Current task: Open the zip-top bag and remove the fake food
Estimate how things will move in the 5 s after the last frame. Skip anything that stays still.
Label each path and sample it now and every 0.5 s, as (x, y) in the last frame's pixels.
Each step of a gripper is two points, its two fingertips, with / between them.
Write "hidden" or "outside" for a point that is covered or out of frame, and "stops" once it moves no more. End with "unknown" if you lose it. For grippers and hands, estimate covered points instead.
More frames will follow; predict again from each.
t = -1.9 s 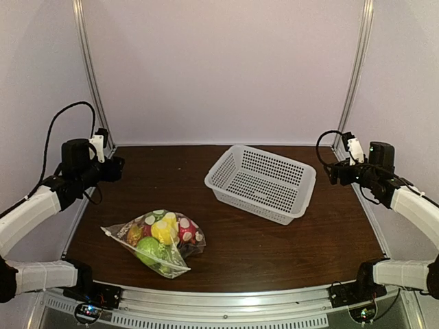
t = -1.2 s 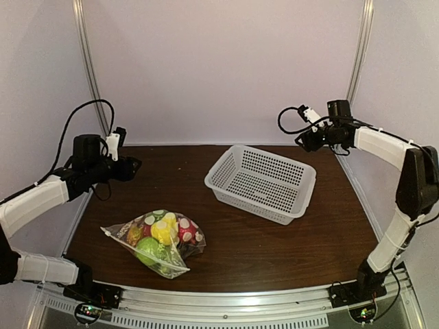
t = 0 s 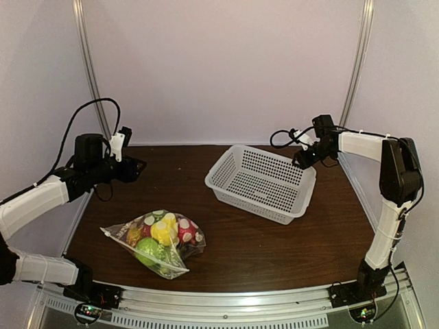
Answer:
white perforated basket: (261, 184) (272, 169) (289, 188) stops
clear zip-top bag: (158, 241) (158, 241) (158, 241) (158, 241) (158, 241) (158, 241) (157, 240) (173, 228) (216, 219) (222, 215) (225, 213)
green apple: (149, 250) (149, 250) (149, 250) (149, 250) (149, 250) (149, 250) (149, 250) (169, 221) (217, 212) (223, 210) (225, 207)
red-orange mango: (134, 234) (134, 234) (134, 234) (134, 234) (134, 234) (134, 234) (134, 234) (148, 221) (203, 230) (209, 228) (210, 224)
yellow fake fruit: (165, 230) (165, 230) (165, 230) (165, 230) (165, 230) hidden hidden (193, 215) (214, 201) (221, 196) (225, 195)
red apple: (150, 229) (150, 229) (150, 229) (150, 229) (150, 229) (150, 229) hidden (159, 246) (225, 236) (231, 234) (232, 233)
green pear: (167, 259) (167, 259) (167, 259) (167, 259) (167, 259) (167, 259) (167, 259) (190, 241) (235, 205) (245, 203) (247, 203)
left gripper: (145, 163)/(144, 167) (145, 163)/(144, 167) (147, 162)/(145, 165) (151, 176)/(149, 180) (144, 175)/(143, 180) (138, 175)/(137, 179) (136, 176)/(134, 181) (118, 155)/(134, 166) (147, 180)/(159, 198) (169, 191)/(175, 211) (180, 217)/(186, 230)
right gripper: (294, 163)/(296, 165) (309, 169)/(311, 171) (330, 195)/(332, 197) (290, 189)/(296, 193) (183, 246)/(190, 254) (168, 256)/(174, 267) (163, 263)/(166, 268) (190, 196)/(193, 198) (216, 180)/(218, 183) (222, 176)/(224, 178) (227, 175)/(229, 177)

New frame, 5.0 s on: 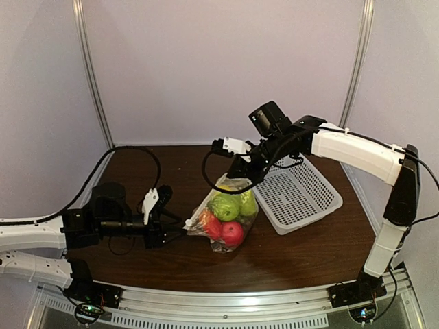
clear zip-top bag: (225, 213) (226, 214) (218, 219) (219, 221) (216, 220) (214, 221) (213, 221) (213, 221) (211, 221) (207, 221) (206, 216)
green apple: (225, 207) (226, 207) (221, 211) (221, 215) (219, 213) (216, 215) (215, 215) (215, 217) (212, 218) (208, 218) (206, 214)
red-orange mango: (210, 224) (209, 224) (203, 222) (200, 222) (197, 219) (193, 219) (192, 219) (191, 217) (188, 216) (184, 215) (181, 214)
yellow fake fruit: (226, 195) (227, 195) (215, 202) (221, 206) (222, 204) (220, 204) (218, 205) (219, 206) (218, 206) (214, 206) (214, 203)
red apple: (232, 233) (231, 233) (214, 239) (210, 242) (206, 241) (201, 242) (200, 242) (197, 241) (193, 239) (186, 238) (187, 235)
green pear: (247, 203) (248, 204) (239, 212) (240, 222) (238, 222) (234, 225) (233, 225) (232, 228) (230, 230) (225, 232) (225, 227)
left gripper: (181, 219)/(187, 232) (187, 225)/(187, 228) (189, 207)/(189, 209) (184, 196)/(190, 210) (186, 196)/(191, 208) (188, 203)/(189, 206) (189, 203)/(189, 206) (188, 201)/(188, 204) (185, 199)/(185, 202) (179, 196)/(179, 199) (174, 195)/(174, 198)
right gripper: (228, 175)/(230, 177) (230, 173)/(229, 183) (205, 185)/(210, 203) (204, 198)/(207, 202) (203, 195)/(205, 198) (196, 185)/(199, 197) (185, 189)/(190, 200) (184, 193)/(187, 199) (187, 194)/(189, 197) (192, 191)/(194, 194) (231, 184)/(233, 186)

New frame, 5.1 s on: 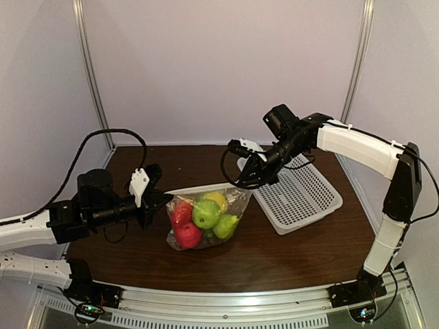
clear zip-top bag: (206, 215) (205, 216) (203, 216) (205, 218) (208, 204) (206, 195) (203, 194) (202, 195) (203, 200) (202, 207) (202, 208)
green apple: (206, 214) (204, 215) (202, 216) (203, 218) (214, 215) (216, 205) (211, 206) (208, 210) (208, 216) (208, 224) (208, 227)
red-orange mango: (181, 214) (180, 215) (178, 216) (179, 217) (187, 208) (189, 201) (185, 198) (185, 198) (187, 203) (185, 211) (185, 214)
yellow fake fruit: (214, 203) (213, 204) (208, 205) (208, 207) (210, 193) (203, 181) (202, 182) (206, 185) (208, 190) (208, 198) hidden
red apple: (187, 235) (186, 236) (185, 239) (186, 240) (194, 224) (197, 215) (192, 212) (188, 211) (188, 215) (186, 221) (187, 223)
green pear: (225, 226) (224, 228) (221, 228) (222, 229) (223, 208) (218, 191) (218, 194) (219, 198) hidden hidden hidden
left gripper: (173, 195)/(173, 198) (171, 196)/(171, 199) (172, 197)/(172, 200) (176, 199)/(176, 202) (165, 171)/(176, 180) (179, 167)/(189, 175) (185, 171)/(187, 176) (188, 173)/(189, 178) (193, 177)/(193, 181) (196, 185)/(196, 188) (201, 183)/(201, 187)
right gripper: (237, 183)/(239, 185) (245, 183)/(247, 185) (247, 172)/(248, 180) (221, 177)/(223, 187) (199, 168)/(201, 173) (190, 162)/(192, 164) (189, 161)/(191, 163) (191, 163)/(196, 169) (196, 178)/(205, 187) (200, 203)/(210, 214) (200, 209)/(209, 217)

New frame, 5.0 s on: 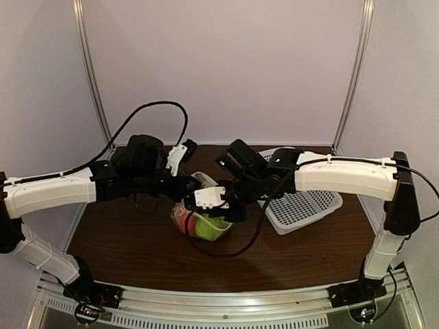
clear zip-top bag: (202, 208) (202, 213) (203, 217) (204, 218) (204, 216) stops
green apple: (208, 227) (204, 233) (202, 237) (202, 237) (203, 232) (204, 221) (233, 180) (269, 171) (281, 174) stops
red-orange mango: (185, 214) (187, 212) (186, 219) (186, 222) (190, 224) (199, 230) (202, 231) stops
left gripper: (201, 183)/(201, 186) (203, 188)/(203, 192) (196, 202)/(196, 205) (194, 202)/(194, 206) (194, 202)/(194, 205) (195, 199)/(195, 202) (196, 199)/(196, 202) (195, 199)/(195, 202) (195, 200)/(195, 203) (196, 202)/(196, 204) (200, 202)/(200, 204)
right gripper: (200, 209)/(209, 217) (194, 227)/(212, 237) (191, 232)/(211, 243) (192, 232)/(211, 243) (194, 227)/(211, 239) (198, 214)/(208, 230) (235, 170)/(233, 190) (265, 166)/(270, 179) (271, 173)/(281, 182) (266, 178)/(279, 186) (244, 181)/(251, 193)

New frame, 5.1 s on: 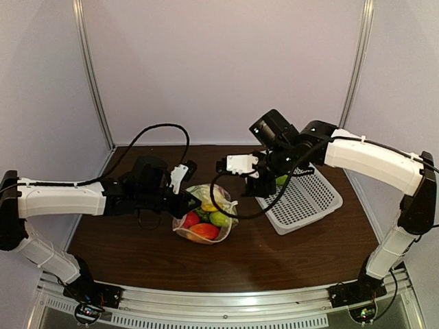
clear zip-top bag: (205, 214) (205, 214) (205, 214) (207, 218) (206, 216) (206, 214) (206, 213) (207, 212) (208, 211) (208, 211) (220, 218)
red-orange mango: (204, 232) (204, 232) (204, 232) hidden hidden (206, 233) (221, 211) (259, 163) (272, 169) (267, 179) (264, 183)
yellow fake fruit: (212, 202) (211, 201) (211, 200) hidden hidden (210, 199) (211, 199) (213, 200) (213, 200) (213, 200) (226, 210)
red apple: (191, 220) (191, 220) (191, 220) (192, 222) hidden hidden (191, 220) (191, 221) (191, 220) (191, 220) (205, 237)
green pear: (220, 219) hidden hidden hidden hidden hidden hidden (222, 216) (222, 216) (222, 215) (239, 229)
left gripper: (201, 202)/(201, 204) (204, 200)/(204, 203) (205, 200)/(205, 203) (201, 207)/(201, 209) (201, 206)/(201, 208) (201, 203)/(201, 205) (199, 201)/(199, 204) (201, 200)/(201, 203) (201, 197)/(201, 200) (202, 195)/(202, 198) (211, 189)/(211, 192)
right gripper: (237, 182)/(244, 195) (214, 211)/(224, 223) (198, 226)/(212, 238) (200, 230)/(212, 242) (201, 227)/(211, 239) (203, 226)/(210, 239) (220, 202)/(222, 219) (260, 153)/(254, 169) (270, 161)/(267, 173) (266, 167)/(269, 177) (263, 155)/(267, 166)

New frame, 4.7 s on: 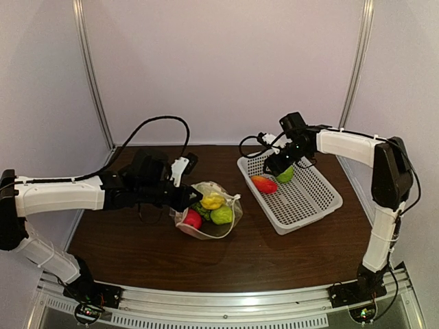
clear zip-top bag: (208, 211) (231, 223) (238, 229) (242, 230) (243, 232) (244, 232) (242, 230) stops
yellow fake fruit: (213, 200) (238, 219) (246, 220) (248, 221) hidden hidden (239, 196) (268, 186) (294, 179) (292, 184) (289, 185)
red apple: (191, 220) (217, 252) (228, 255) (232, 257) (233, 259) (234, 259) (233, 256) stops
green pear: (222, 215) (254, 242) (263, 240) (265, 241) (264, 242) (265, 240) (265, 239) stops
left gripper: (202, 195)/(202, 198) (218, 184)/(218, 187) (223, 192)/(223, 195) (228, 196)/(228, 199) (231, 200)/(231, 203) (231, 202)/(231, 204) (226, 198)/(226, 201) stops
right gripper: (265, 167)/(272, 175) (261, 144)/(263, 158) (240, 194)/(246, 207) (238, 212)/(251, 222) (240, 221)/(257, 228) (240, 218)/(257, 227) (234, 193)/(246, 208) (265, 180)/(270, 195) (293, 172)/(292, 186) (289, 174)/(290, 186) (283, 163)/(287, 172)

